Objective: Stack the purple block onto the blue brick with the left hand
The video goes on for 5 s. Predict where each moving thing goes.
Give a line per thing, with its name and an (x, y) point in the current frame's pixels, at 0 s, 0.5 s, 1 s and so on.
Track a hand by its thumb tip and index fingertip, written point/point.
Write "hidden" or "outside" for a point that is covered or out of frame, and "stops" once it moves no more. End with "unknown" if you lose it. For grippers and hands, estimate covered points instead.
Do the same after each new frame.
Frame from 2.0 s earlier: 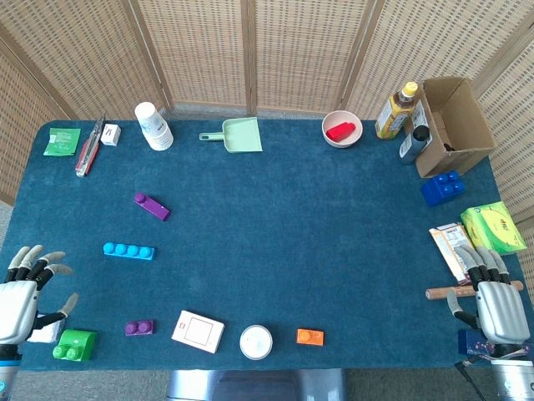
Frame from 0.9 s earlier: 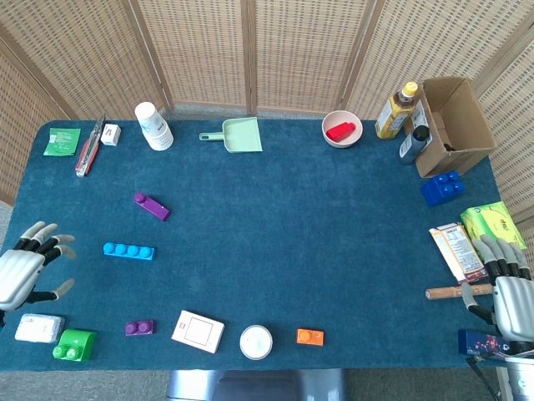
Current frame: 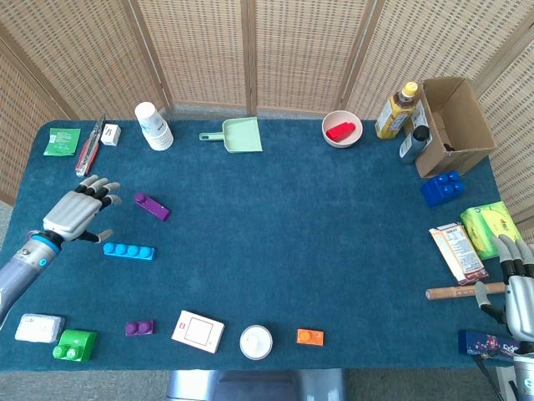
long purple block: (152, 206) (152, 206) (152, 206) (152, 206) (153, 206) (149, 206) (126, 214) (98, 235) (105, 243) (112, 244) (113, 246)
left robot hand: (111, 231)/(121, 203) (129, 221)/(141, 192) (139, 221)/(150, 191) (147, 218)/(158, 189) (152, 215)/(159, 198) (148, 215)/(154, 198) (126, 223)/(132, 206) (100, 245)/(104, 228) (106, 253)/(110, 236) (114, 254)/(118, 236) (115, 256)/(118, 238)
right robot hand: (479, 282)/(492, 237) (488, 282)/(503, 237) (501, 285)/(521, 240) (510, 288)/(531, 242) (523, 294)/(532, 249) (517, 292)/(532, 247) (505, 290)/(525, 244) (496, 287)/(516, 242) (503, 290)/(524, 246) (511, 292)/(532, 248) (514, 293)/(532, 248)

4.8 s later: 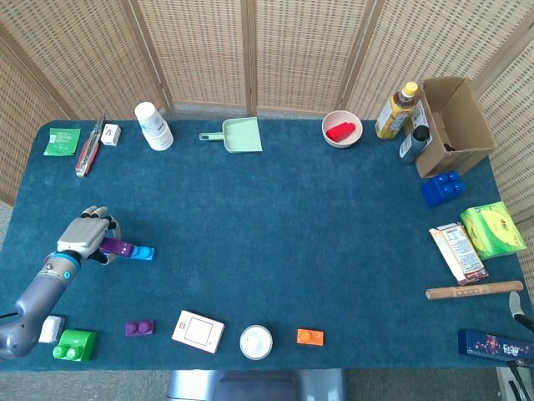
left robot hand: (115, 256)/(118, 238) (115, 256)/(118, 239) (118, 256)/(121, 240) (120, 256)/(123, 240) (121, 257)/(124, 240) (121, 258)/(124, 241) (123, 257)/(127, 232) (124, 252)/(126, 222) (128, 239)/(123, 213) (138, 229)/(136, 212) (150, 228)/(149, 212)

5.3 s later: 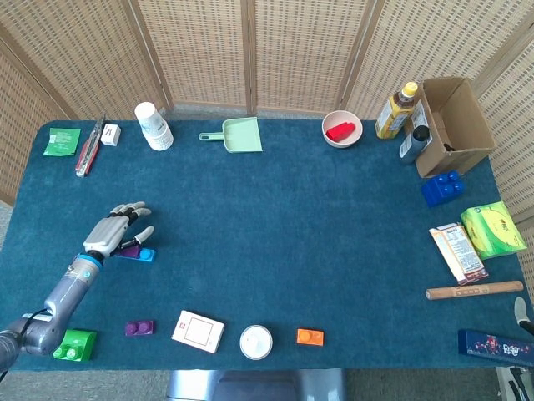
left robot hand: (153, 228)/(151, 211) (149, 231)/(148, 214) (142, 235)/(141, 215) (144, 236)/(141, 215) (144, 236)/(140, 216) (143, 237)/(139, 217) (142, 238)/(138, 218) (142, 239)/(136, 218) (142, 237)/(135, 217) (144, 235)/(139, 216) (137, 227)/(135, 201)

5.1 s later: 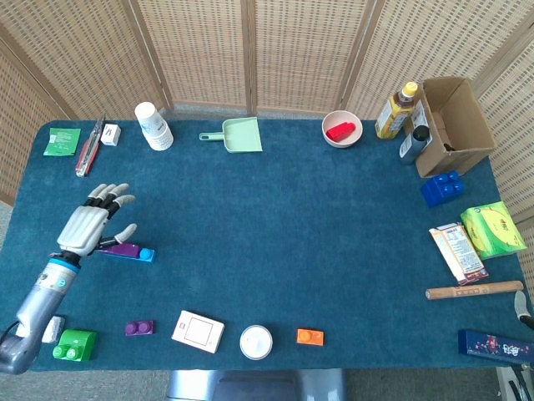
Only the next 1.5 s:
left robot hand: (135, 226)/(134, 198) (93, 247)/(90, 218) (60, 289)/(51, 255) (48, 309)/(34, 270)
right robot hand: (519, 292)/(532, 246) (492, 279)/(511, 233) (465, 281)/(472, 238) (454, 286)/(455, 246)

